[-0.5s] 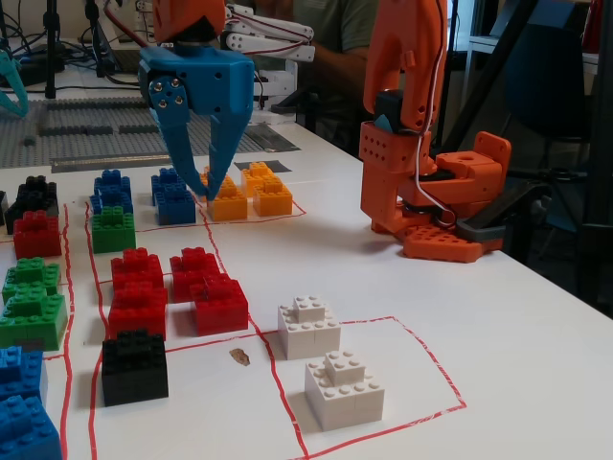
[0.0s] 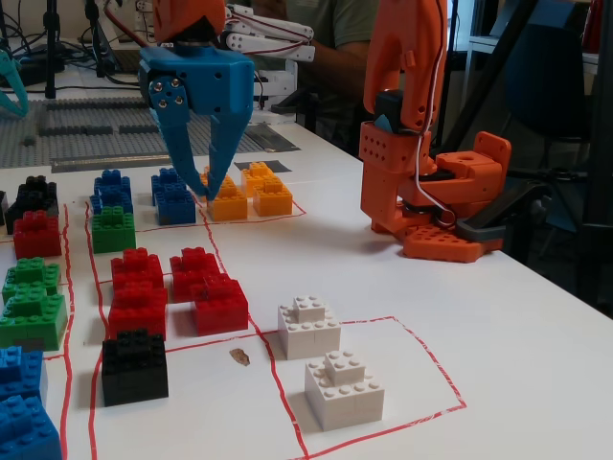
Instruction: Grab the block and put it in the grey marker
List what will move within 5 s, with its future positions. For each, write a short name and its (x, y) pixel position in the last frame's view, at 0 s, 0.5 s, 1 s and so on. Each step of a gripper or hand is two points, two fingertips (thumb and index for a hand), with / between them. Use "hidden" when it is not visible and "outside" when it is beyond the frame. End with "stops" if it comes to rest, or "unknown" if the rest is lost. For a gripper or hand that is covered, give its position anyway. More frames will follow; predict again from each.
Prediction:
black block: (28, 213) (28, 213) (28, 213) (28, 213) (28, 213) (28, 213) (27, 213) (24, 213) (17, 216) hidden (2, 224)
human hand: outside outside outside outside outside outside outside (13, 195)/(54, 214) (8, 208)/(51, 213) (7, 220)/(42, 210) (2, 223)/(27, 213)
gripper: (205, 200)/(205, 200) (205, 200)/(205, 200) (206, 200)/(206, 200) (212, 203)/(212, 203) (193, 173)/(193, 173) (188, 166)/(156, 166) (170, 198)/(124, 199) (150, 216)/(100, 219) (139, 226)/(87, 228) (137, 231)/(86, 234) (145, 235)/(103, 237)

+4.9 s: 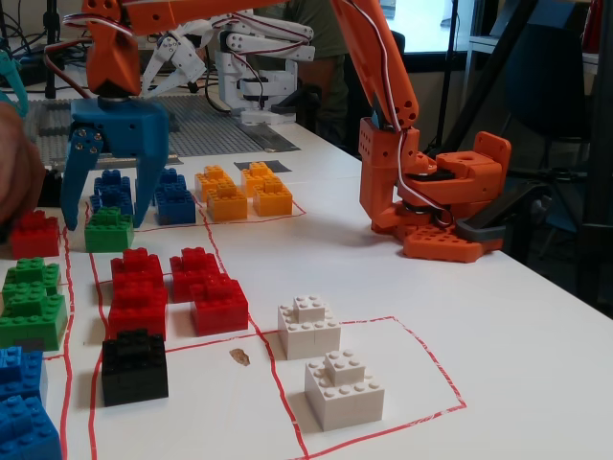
green block: (109, 230) (120, 192) (130, 154) (167, 126) (220, 120) (252, 134) (256, 144) (256, 149) (255, 153) stops
black block: (42, 189) (36, 193) (30, 197) stops
human hand: (2, 224)/(25, 216) (5, 217)/(37, 202) (8, 209)/(50, 188) outside outside (12, 154)/(49, 134) (22, 122)/(67, 87) outside outside outside outside
gripper: (136, 229)/(91, 230) (143, 239)/(112, 241) (166, 215)/(136, 219) (176, 133)/(147, 133) (230, 116)/(208, 116) (260, 130)/(241, 130) (267, 149)/(248, 150) (272, 150)/(242, 152) (243, 119)/(217, 119) (215, 152)/(214, 152) (189, 171)/(189, 171)

